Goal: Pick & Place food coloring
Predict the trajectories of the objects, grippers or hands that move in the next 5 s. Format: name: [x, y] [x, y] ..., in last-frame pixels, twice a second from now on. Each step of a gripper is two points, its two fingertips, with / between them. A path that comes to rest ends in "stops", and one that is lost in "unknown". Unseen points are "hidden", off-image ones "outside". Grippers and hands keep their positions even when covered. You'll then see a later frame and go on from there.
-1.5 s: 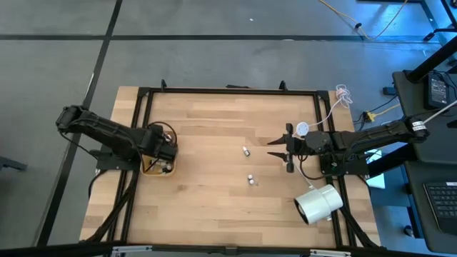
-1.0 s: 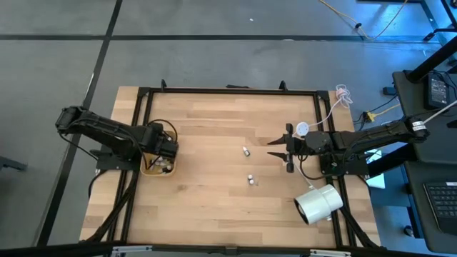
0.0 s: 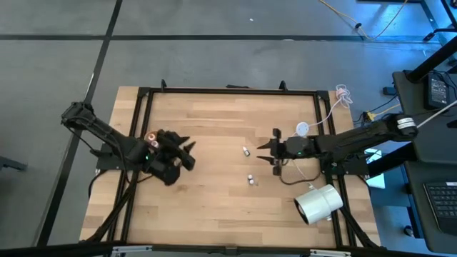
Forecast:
small food coloring bottle: [246, 151] [246, 151] [246, 151] [245, 151] [244, 150] [230, 159] [226, 167] [227, 172] stops
robot's left gripper: [190, 137]/[195, 141] [203, 155]/[207, 160] [204, 154]/[208, 160] [204, 156]/[208, 161] [204, 157]/[208, 163] [208, 162]/[214, 172] [220, 168]/[224, 179] [222, 167]/[226, 178] [226, 171]/[228, 178] stops
robot's right gripper: [257, 156]/[257, 149] [245, 155]/[247, 148] [245, 156]/[248, 147] [245, 154]/[248, 147] [245, 152]/[246, 149] [228, 162]/[228, 159] [225, 168]/[225, 164] [226, 175]/[226, 171] stops

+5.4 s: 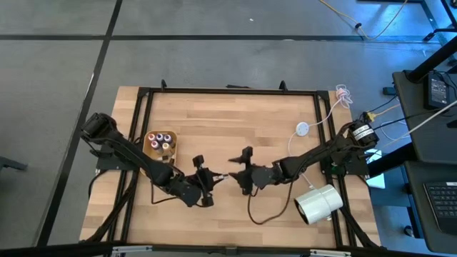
small food coloring bottle: hidden hidden hidden hidden [253, 183] [253, 183] [253, 183] [253, 183] [252, 183] [251, 183] [244, 178]
robot's left gripper: [223, 174]/[224, 177] [193, 165]/[194, 168] [168, 162]/[170, 164] [163, 164]/[165, 166] [164, 165]/[166, 167] [163, 164]/[167, 168] [163, 163]/[168, 168] [163, 164]/[168, 168] [163, 164]/[168, 168] [163, 166]/[167, 170] [192, 154]/[195, 160]
robot's right gripper: [229, 174]/[229, 162] [239, 174]/[239, 160] [239, 176]/[239, 162] [240, 176]/[240, 163] [242, 179]/[241, 165] [259, 195]/[253, 181] [255, 194]/[250, 180] [253, 188]/[250, 179] [252, 186]/[250, 179] [251, 183]/[250, 181] [243, 172]/[242, 169]

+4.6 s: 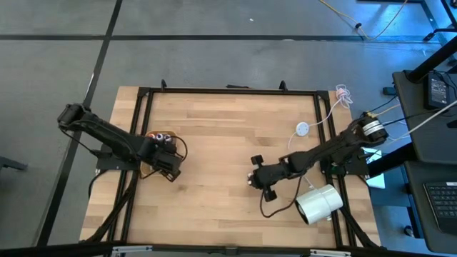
small food coloring bottle: [251, 183] [242, 177] [234, 172] [234, 173] [233, 173] [231, 172] [193, 164] hidden hidden hidden hidden
robot's left gripper: [164, 166]/[169, 170] [200, 155]/[201, 161] [228, 169]/[229, 177] [233, 169]/[234, 176] [233, 172]/[234, 176] [232, 171]/[232, 175] [194, 167]/[196, 169] [164, 167]/[166, 169] stops
robot's right gripper: [250, 184]/[249, 181] [240, 171]/[239, 168] [235, 174]/[235, 170] [234, 176]/[233, 172] [233, 176]/[232, 171] [236, 176]/[234, 168] [245, 168]/[245, 152] stops

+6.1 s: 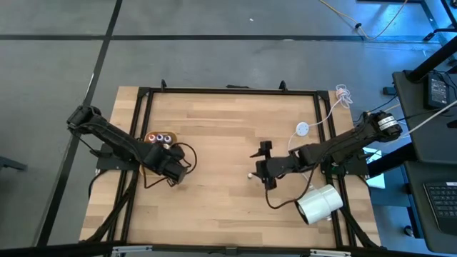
small food coloring bottle: [250, 176] [250, 176] hidden hidden hidden [235, 165] [229, 166] [223, 168] [222, 169] [222, 169] [213, 166]
robot's left gripper: [170, 161]/[173, 167] [210, 168]/[211, 175] [219, 171]/[218, 178] [218, 171]/[218, 178] [219, 171]/[218, 177] [223, 160]/[223, 166] [225, 162]/[224, 168] [224, 169]/[223, 174] [224, 168]/[223, 174] [224, 168]/[223, 173] [221, 165]/[220, 169]
robot's right gripper: [252, 173]/[250, 157] [252, 182]/[250, 168] [250, 180]/[249, 170] [249, 176]/[249, 174] [240, 164]/[240, 161] [239, 166]/[238, 163] [236, 167]/[236, 163] [224, 168]/[223, 165] [224, 170]/[223, 167] [224, 172]/[223, 166] [229, 169]/[229, 155]

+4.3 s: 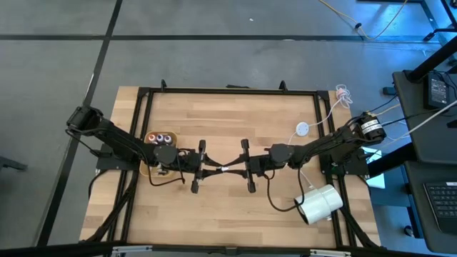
small food coloring bottle: [222, 169] [221, 168] [199, 162] hidden hidden hidden hidden hidden hidden hidden hidden
robot's left gripper: [224, 168]/[223, 172] [223, 167]/[223, 172] [207, 163]/[207, 166] [167, 163]/[169, 165] [152, 166]/[155, 168] [155, 164]/[158, 165] [158, 164]/[161, 166] [157, 164]/[162, 166] [158, 169]/[162, 173] [188, 166]/[190, 172] [186, 159]/[184, 165]
robot's right gripper: [224, 170]/[223, 166] [225, 174]/[224, 161] [239, 171]/[238, 157] [239, 169]/[239, 155] [239, 168]/[240, 155] [240, 168]/[240, 155] [242, 168]/[242, 155] [242, 168]/[242, 155] [242, 167]/[242, 154] [256, 171]/[253, 157] [275, 173]/[272, 158]

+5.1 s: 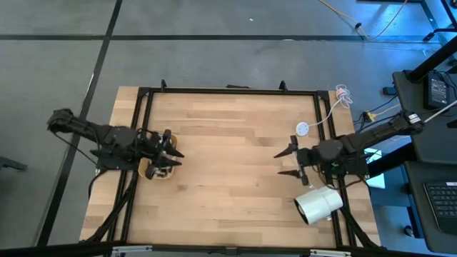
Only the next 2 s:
robot's left gripper: [185, 158]/[182, 164] [176, 146]/[173, 153] [179, 147]/[177, 153] stops
robot's right gripper: [277, 173]/[274, 158] [286, 163]/[283, 149] [290, 162]/[287, 147] stops

